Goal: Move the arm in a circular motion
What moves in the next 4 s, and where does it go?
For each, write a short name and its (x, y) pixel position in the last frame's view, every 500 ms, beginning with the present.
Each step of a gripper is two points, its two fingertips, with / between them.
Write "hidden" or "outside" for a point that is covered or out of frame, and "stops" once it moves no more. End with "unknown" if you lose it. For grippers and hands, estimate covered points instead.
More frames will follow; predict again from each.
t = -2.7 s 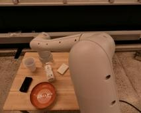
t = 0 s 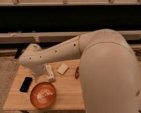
robot's right gripper: (36, 81)/(48, 74) (35, 82)/(48, 74) (36, 82)/(49, 74) (38, 84)/(51, 76) (41, 85)/(55, 77) (45, 85)/(59, 78) (47, 84)/(61, 78) (51, 84)/(65, 78) (52, 82)/(65, 77)

